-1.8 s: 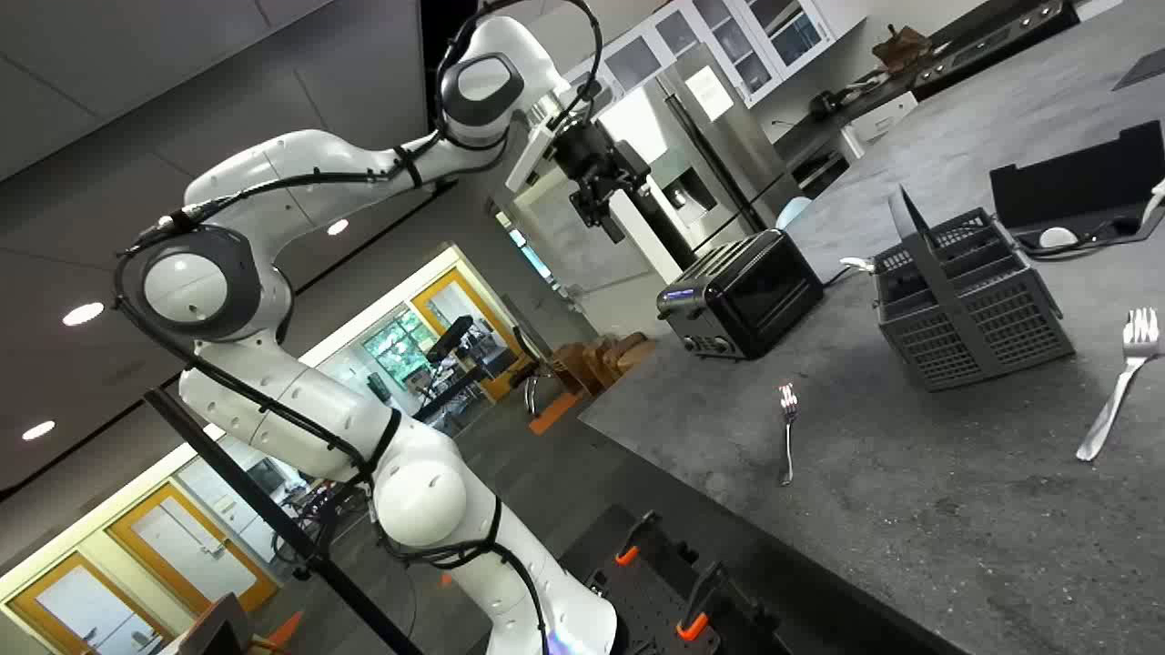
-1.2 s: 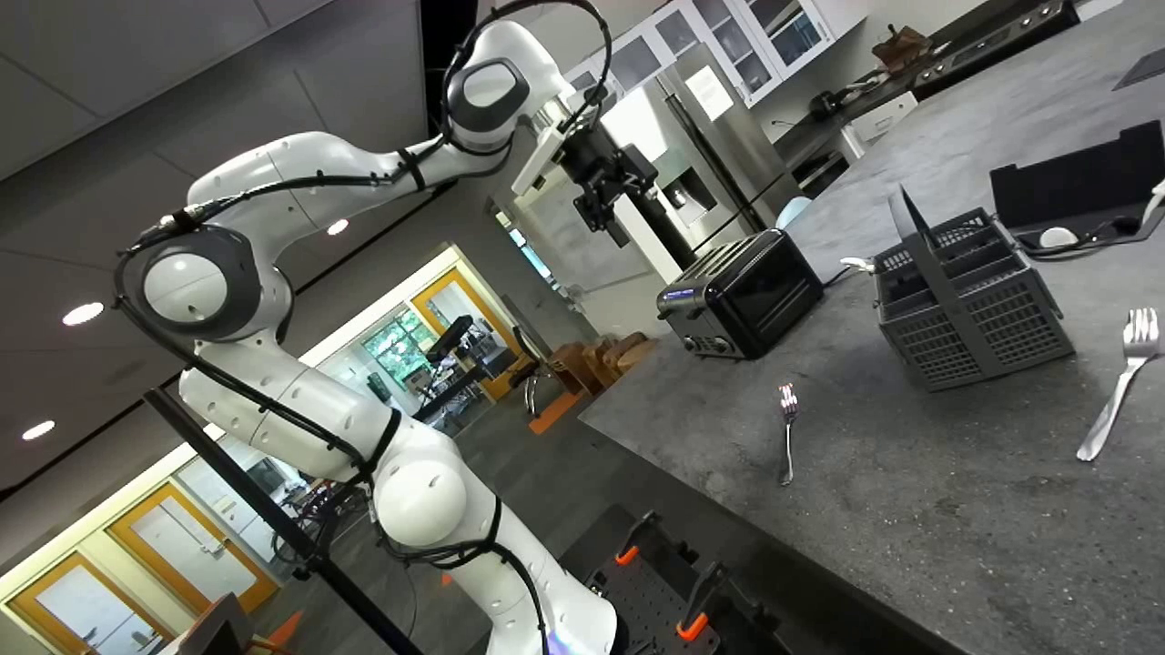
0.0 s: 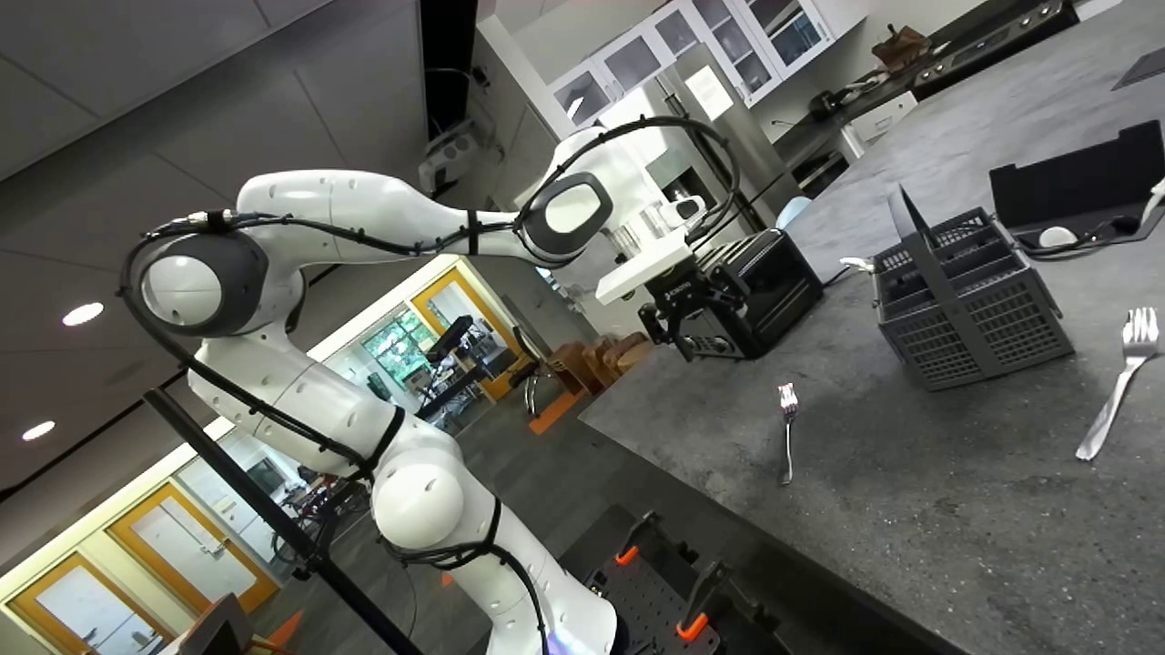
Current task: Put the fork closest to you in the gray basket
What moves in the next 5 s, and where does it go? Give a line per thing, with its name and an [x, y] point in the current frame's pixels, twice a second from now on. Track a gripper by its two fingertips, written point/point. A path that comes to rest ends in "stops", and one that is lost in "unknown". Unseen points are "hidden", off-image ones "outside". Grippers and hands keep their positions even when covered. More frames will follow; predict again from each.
silver metal fork: [788, 428] [788, 428] [788, 428] [788, 428] [788, 428] [788, 428] [788, 428] [788, 420] [784, 363] [778, 322] [774, 317]
gripper: [748, 332]/[696, 357] [767, 344]/[717, 372] [798, 379]/[748, 401] [799, 402]/[747, 418] [803, 420]/[751, 433] [811, 429]/[767, 441] [795, 432]/[780, 436] [794, 424]/[790, 425] [787, 357]/[784, 359] [789, 314]/[786, 316] [775, 317]/[772, 319]

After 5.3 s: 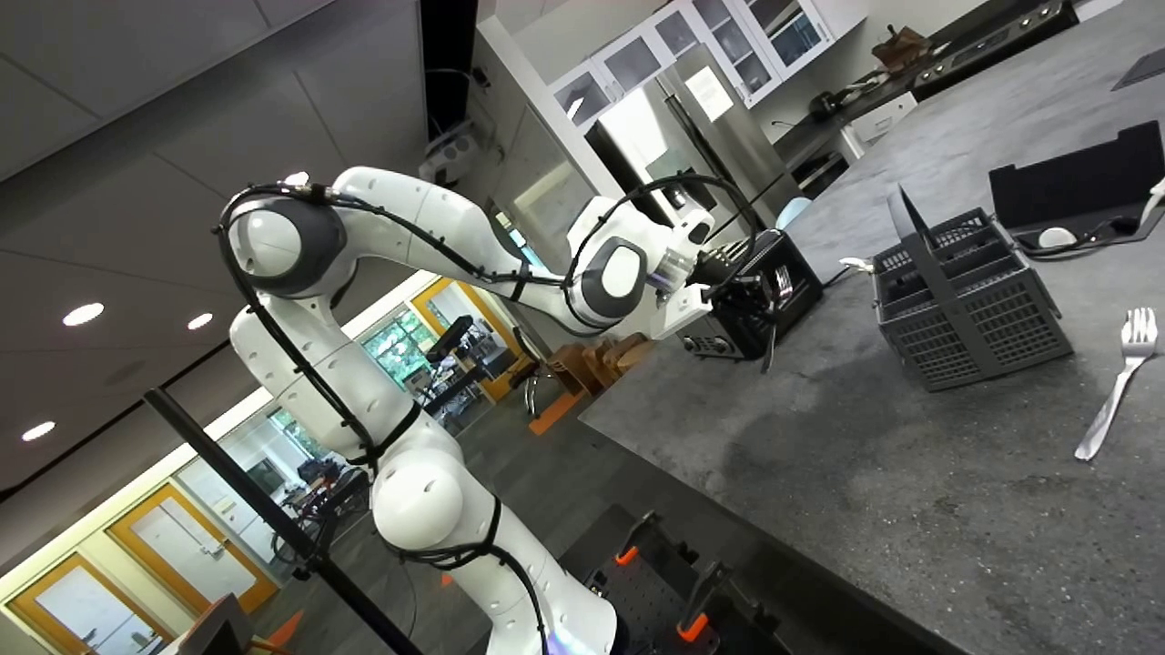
silver metal fork: [775, 317] [754, 299] [734, 280] [731, 250] [744, 227] [754, 225] [755, 220] [758, 212] [768, 197] [786, 195] [808, 198]
gripper: [780, 316]/[778, 318] [754, 303]/[752, 304] [737, 277]/[736, 278] [734, 248]/[734, 249] [747, 221]/[748, 221] [759, 228]/[760, 228] [757, 207]/[757, 207] [776, 217]/[776, 216] [775, 202]/[776, 201] [783, 183]/[783, 182] [812, 197]/[812, 196]

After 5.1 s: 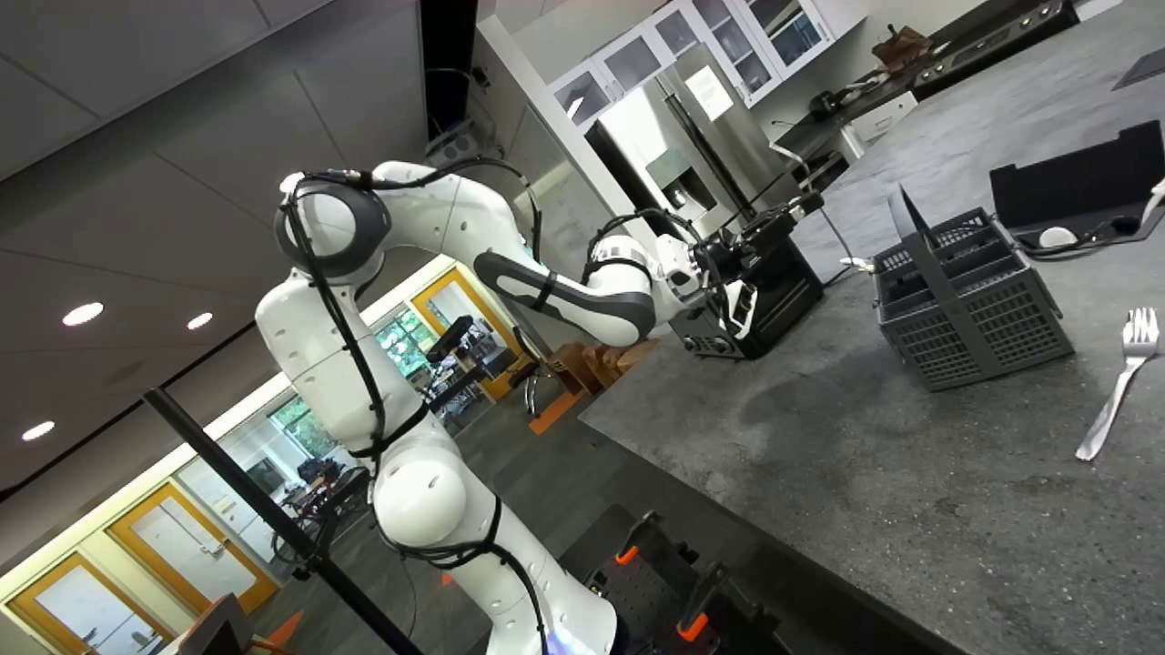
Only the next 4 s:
silver metal fork: [814, 198] [839, 219] [864, 241] [889, 259] [914, 271] [930, 278] stops
gripper: [820, 200]/[820, 199] [854, 219]/[854, 218] [880, 242]/[880, 241] [890, 262]/[889, 257] [854, 261]/[850, 243] [801, 245]/[796, 221] [794, 254]/[791, 225] [783, 243]/[780, 218] [777, 234]/[773, 213]

